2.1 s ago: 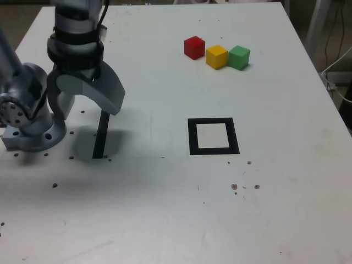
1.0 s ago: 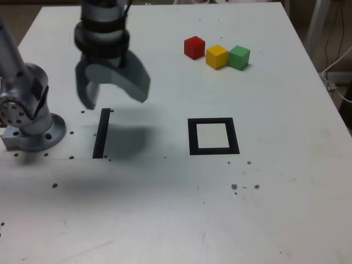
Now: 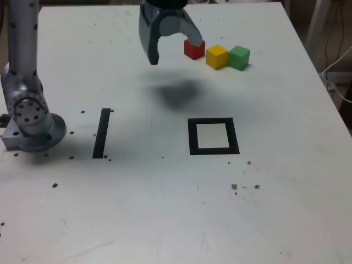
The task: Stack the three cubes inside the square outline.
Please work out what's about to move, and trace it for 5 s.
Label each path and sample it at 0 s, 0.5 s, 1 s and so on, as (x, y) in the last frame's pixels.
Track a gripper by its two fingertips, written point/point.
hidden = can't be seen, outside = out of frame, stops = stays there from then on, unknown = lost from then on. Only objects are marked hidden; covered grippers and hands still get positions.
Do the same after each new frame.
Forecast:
red cube: (195, 48) (195, 48) (195, 48) (195, 48) (195, 48) (190, 48) (189, 49) (189, 35) (186, 53) (189, 86) (199, 107)
gripper: (193, 57)/(154, 59) (205, 52)/(171, 54) (211, 52)/(180, 53) (211, 56)/(184, 57) (205, 57)/(183, 57) (194, 57)/(184, 57) (194, 58)/(185, 57) (195, 45)/(185, 45) (191, 64)/(179, 62) (193, 97)/(179, 94) (203, 124)/(188, 121)

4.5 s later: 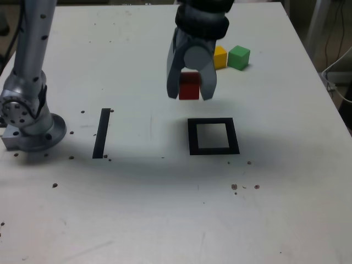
red cube: (189, 86) (199, 107) (208, 122) (213, 129) (216, 131) stops
gripper: (193, 97)/(179, 94) (203, 124)/(188, 121) (213, 136)/(198, 133) (227, 143)/(203, 139) (247, 146)/(200, 137) (236, 116)/(190, 111) (226, 72)/(184, 71) (224, 58)/(187, 58) (227, 55)/(194, 54) (222, 59)/(191, 58) (222, 64)/(193, 61)

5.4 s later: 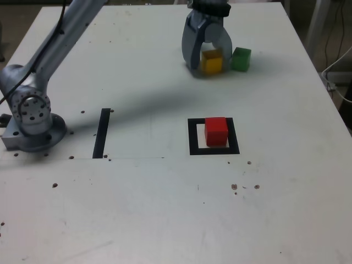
yellow cube: (212, 62) (207, 64) (204, 65) (206, 78) (208, 91) (212, 102) (215, 110) (217, 115) (220, 116) stops
gripper: (219, 70)/(195, 67) (206, 71)/(196, 70) (206, 69)/(196, 68) (207, 72)/(195, 70) (210, 96)/(197, 93) (214, 107)/(200, 104) (217, 115)/(203, 112) (220, 120)/(205, 117) (251, 128)/(205, 118) (240, 97)/(195, 91) (243, 61)/(200, 54)

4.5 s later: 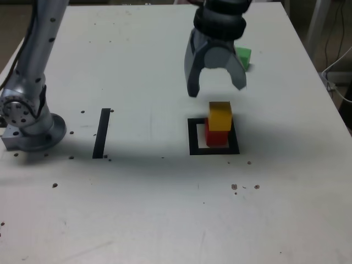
green cube: (241, 59) (241, 59) (241, 59) (241, 59) (241, 59) (240, 59) (239, 59) (234, 62) (227, 68) (219, 74) (217, 84)
gripper: (240, 97)/(195, 91) (243, 61)/(200, 54) (256, 58)/(216, 48) (262, 65)/(225, 56) (262, 74)/(232, 67) (245, 71)/(234, 69) (244, 71)/(234, 69) (242, 64)/(231, 62) (233, 65)/(219, 63) (223, 82)/(207, 80) (226, 105)/(209, 103)

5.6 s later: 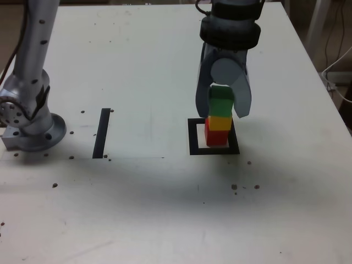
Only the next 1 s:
gripper: (229, 117)/(212, 115) (261, 117)/(210, 110) (260, 111)/(207, 105)

